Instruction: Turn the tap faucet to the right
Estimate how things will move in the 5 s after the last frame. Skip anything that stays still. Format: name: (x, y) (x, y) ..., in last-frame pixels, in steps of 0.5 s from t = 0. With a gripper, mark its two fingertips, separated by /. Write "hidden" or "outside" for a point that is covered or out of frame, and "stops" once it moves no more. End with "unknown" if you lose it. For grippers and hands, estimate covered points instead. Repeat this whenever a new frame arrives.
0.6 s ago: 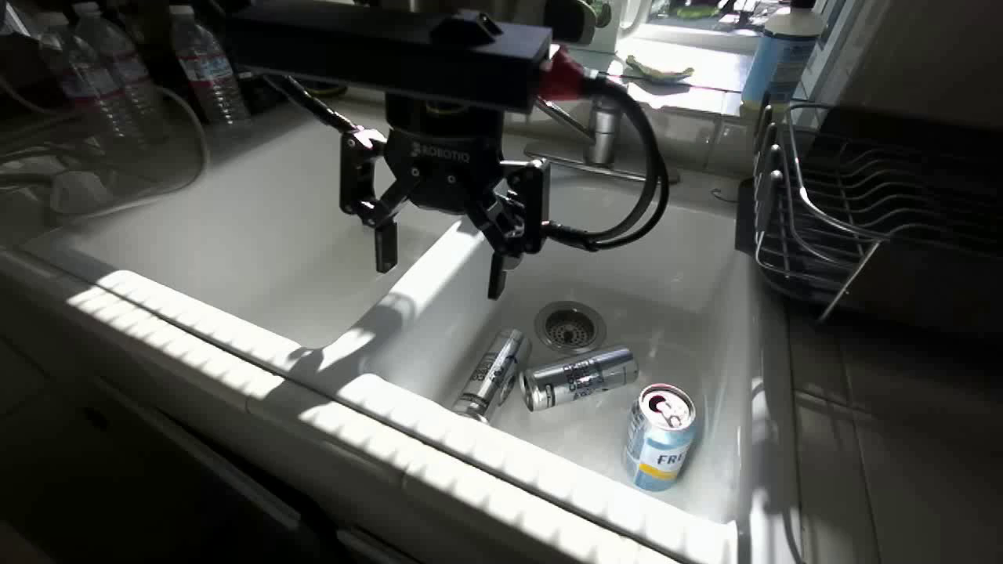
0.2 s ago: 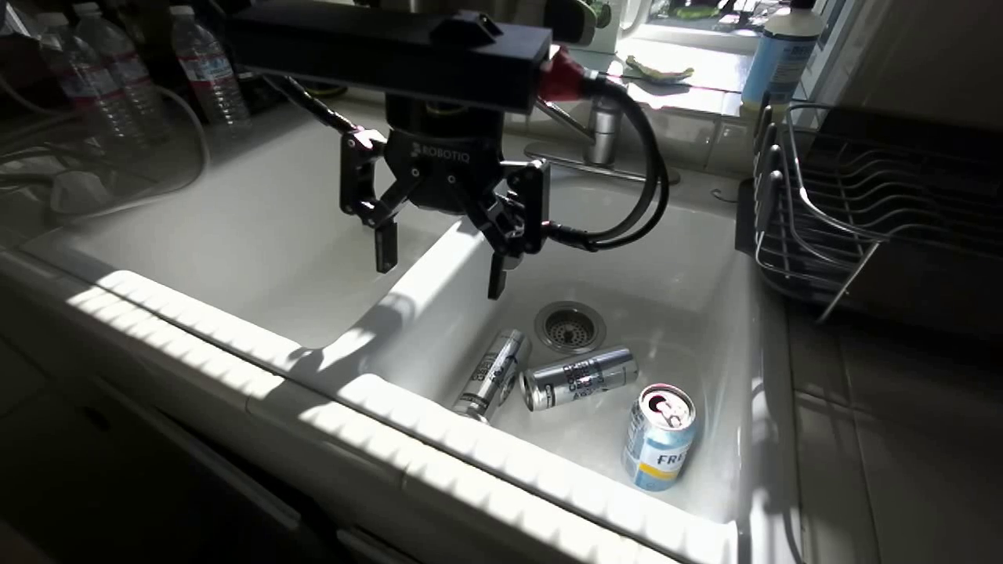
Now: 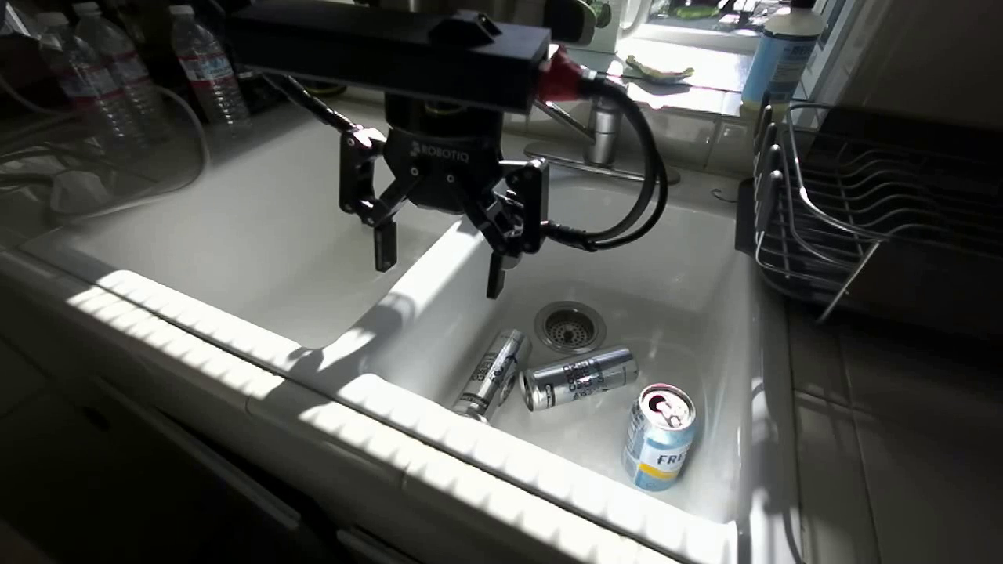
gripper: (492, 294)/(392, 271) (474, 207)/(386, 188) (472, 100)/(395, 89) (463, 73)/(398, 60) (468, 79)/(416, 61) (480, 80)/(433, 61) (487, 79)/(441, 60) (499, 78)/(454, 58) (498, 84)/(450, 65) (502, 84)/(448, 68) (506, 90)/(450, 74)

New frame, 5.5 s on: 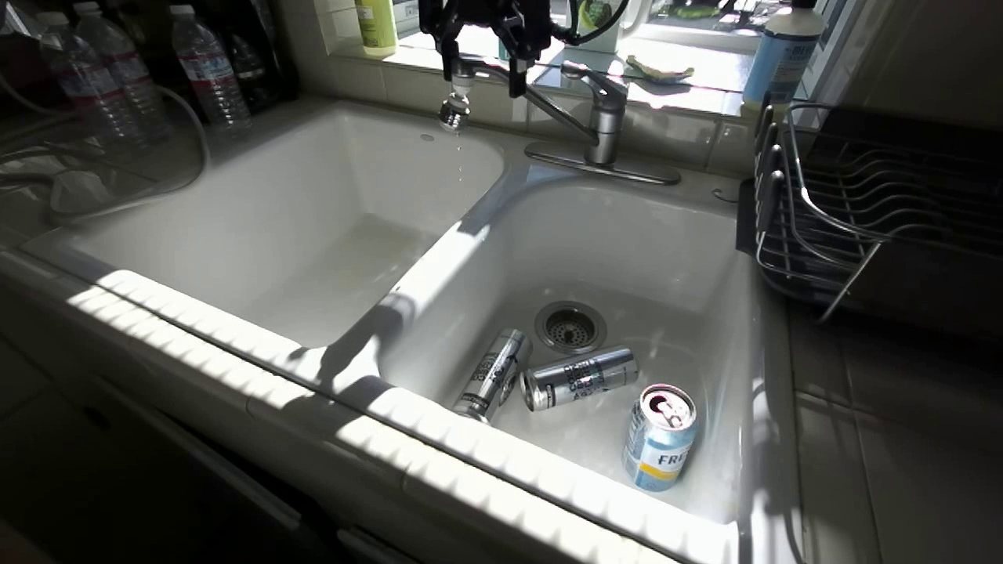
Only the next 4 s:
chrome faucet spout: (508, 97) (523, 106) (538, 114) (562, 123) (572, 125) stops
gripper: (519, 95)/(458, 82) (548, 100)/(477, 95) (585, 109)/(504, 110) (638, 112)/(548, 122) (652, 108)/(558, 119) (614, 80)/(516, 89) (588, 12)/(492, 30) outside outside

